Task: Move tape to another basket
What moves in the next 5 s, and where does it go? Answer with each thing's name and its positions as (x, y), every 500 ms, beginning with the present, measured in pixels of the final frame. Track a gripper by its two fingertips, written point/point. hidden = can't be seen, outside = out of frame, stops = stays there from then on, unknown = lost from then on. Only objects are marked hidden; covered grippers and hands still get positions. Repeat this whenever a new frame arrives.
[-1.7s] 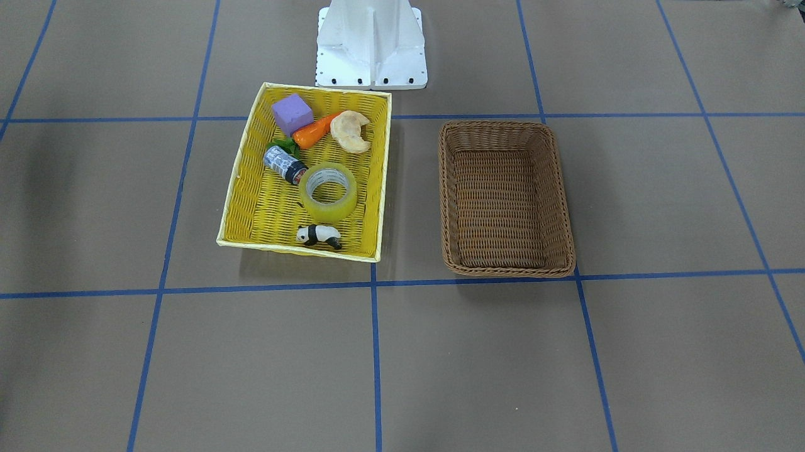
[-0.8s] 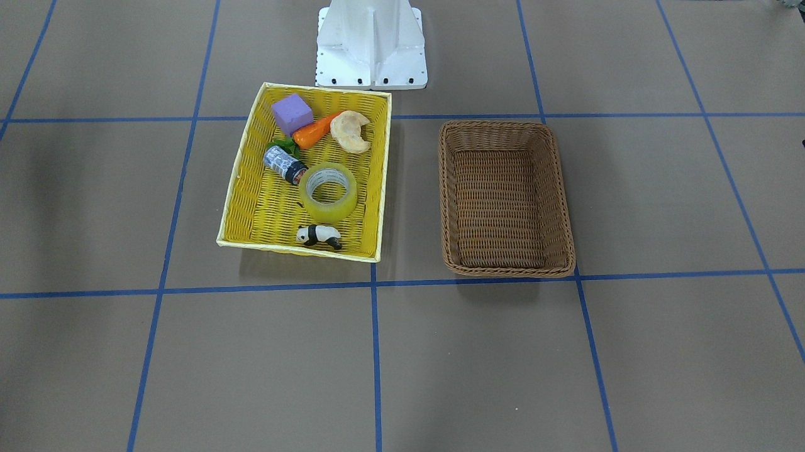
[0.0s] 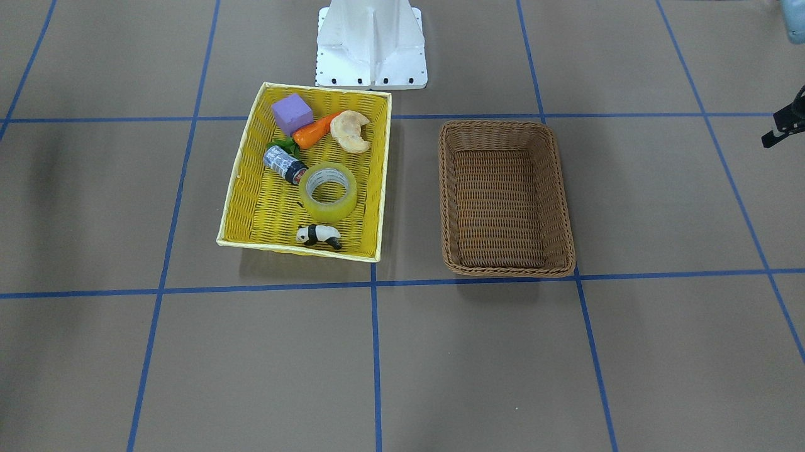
yellow tape roll: (328, 192) (328, 192) (328, 192) (328, 192) (328, 192) (328, 192) (328, 192) (332, 186) (339, 176) (362, 146) (386, 116)
robot's left gripper: outside/(766, 145) outside/(760, 145) (804, 150)/(758, 142) (803, 148)/(758, 140) (803, 147)/(758, 139) (803, 145)/(758, 138) (802, 144)/(758, 137) (802, 144)/(758, 137) (801, 144)/(757, 137) (751, 151)/(713, 141) (655, 152)/(625, 140)
robot's right gripper: outside outside (107, 188)/(59, 205) (260, 182)/(215, 190) (326, 172)/(286, 178) (324, 174)/(289, 187) (319, 185)/(285, 199) (309, 193)/(295, 198) (322, 183)/(312, 186) (345, 168)/(336, 171) (373, 128)/(365, 133)

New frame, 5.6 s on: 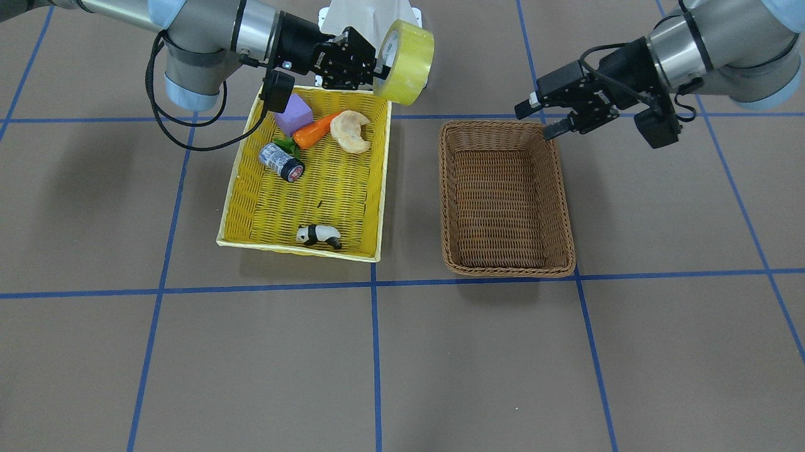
yellow tape roll: (405, 63) (410, 63) (414, 63) (419, 60) (425, 57) (430, 58) (435, 59) (459, 89) (486, 123) (512, 147) (534, 154)
robot's left gripper: (545, 135)/(518, 115) (473, 87)/(459, 64) (442, 57)/(442, 32) (437, 55)/(440, 30) (432, 54)/(434, 30) (429, 53)/(430, 34) (429, 47)/(430, 37) (433, 49)/(434, 43) (466, 99)/(465, 93) (505, 154)/(501, 149) (525, 169)/(518, 167)
robot's right gripper: (396, 79)/(392, 85) (400, 73)/(398, 79) (412, 76)/(410, 81) (418, 72)/(417, 76) (427, 61)/(426, 65) (433, 57)/(431, 61) (432, 55)/(429, 65) (409, 63)/(405, 83) (339, 107)/(332, 133) (233, 167)/(215, 199) (127, 215)/(96, 242)

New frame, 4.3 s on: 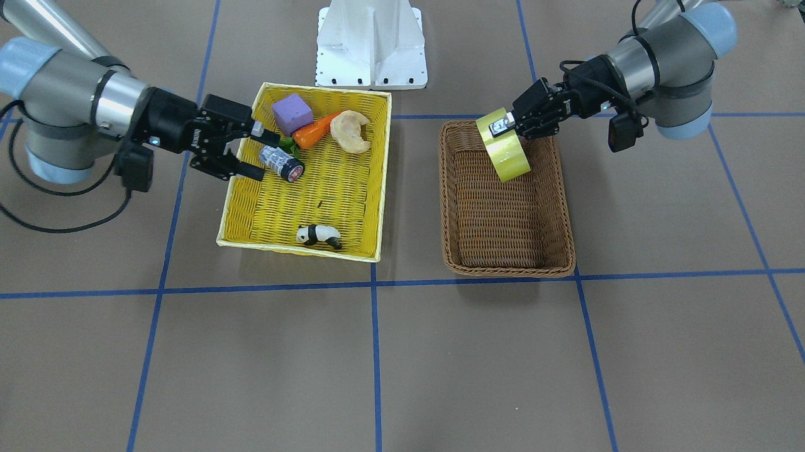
yellow tape roll: (503, 144) (525, 151) (547, 158) (543, 170) (530, 183) (518, 196) (517, 202) stops
robot's left gripper: (492, 136)/(489, 131) (518, 167)/(512, 163) (533, 164)/(525, 163) (515, 160)/(505, 161) (501, 185)/(491, 187) (499, 197)/(489, 199) (500, 204)/(490, 206) (500, 195)/(480, 198) (565, 168)/(521, 168) (694, 180)/(643, 172) (803, 203)/(751, 189)
robot's right gripper: (280, 144)/(266, 175) (160, 198)/(135, 227) (78, 238)/(38, 261) (13, 253)/outside (9, 252)/outside (22, 249)/outside (26, 248)/outside (27, 247)/outside (18, 247)/outside outside outside

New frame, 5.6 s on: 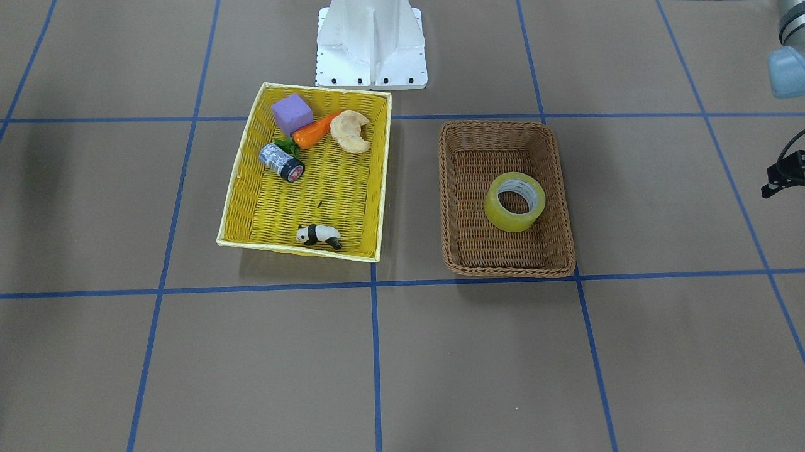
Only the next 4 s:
robot's left gripper: outside/(765, 194) outside/(766, 193) outside/(770, 181) outside/(770, 173) outside/(775, 172) stops

